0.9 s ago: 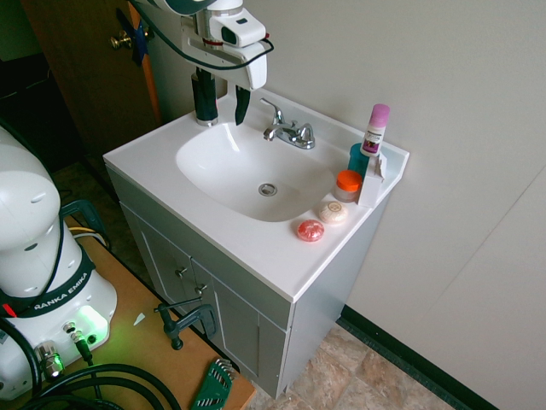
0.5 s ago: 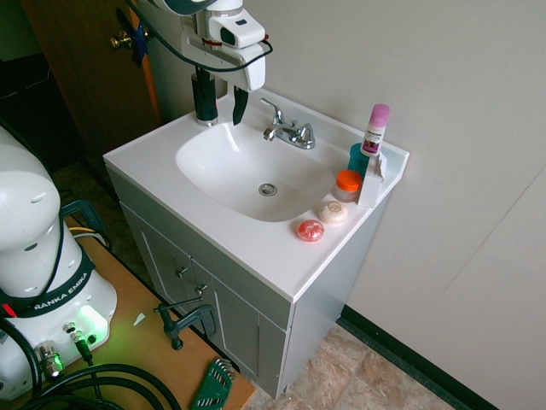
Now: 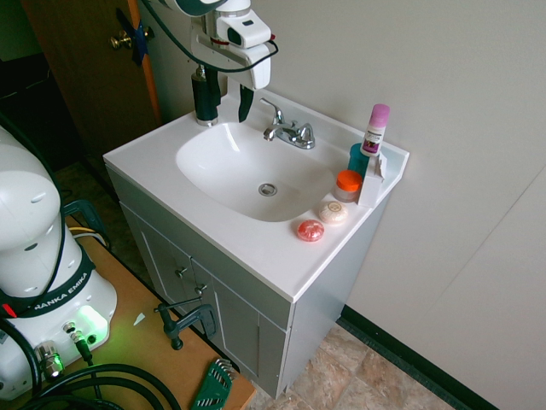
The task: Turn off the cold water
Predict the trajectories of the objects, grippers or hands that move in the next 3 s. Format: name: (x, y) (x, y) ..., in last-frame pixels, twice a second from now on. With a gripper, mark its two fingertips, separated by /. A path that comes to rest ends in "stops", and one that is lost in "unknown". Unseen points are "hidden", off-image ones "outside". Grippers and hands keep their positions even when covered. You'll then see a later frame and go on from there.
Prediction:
white robot gripper with black fingers: (218, 106)/(241, 122) (239, 100)/(260, 117) (255, 107)/(274, 124) (270, 114)/(288, 132) (272, 116)/(292, 134) (287, 121)/(308, 137) (298, 124)/(321, 140)

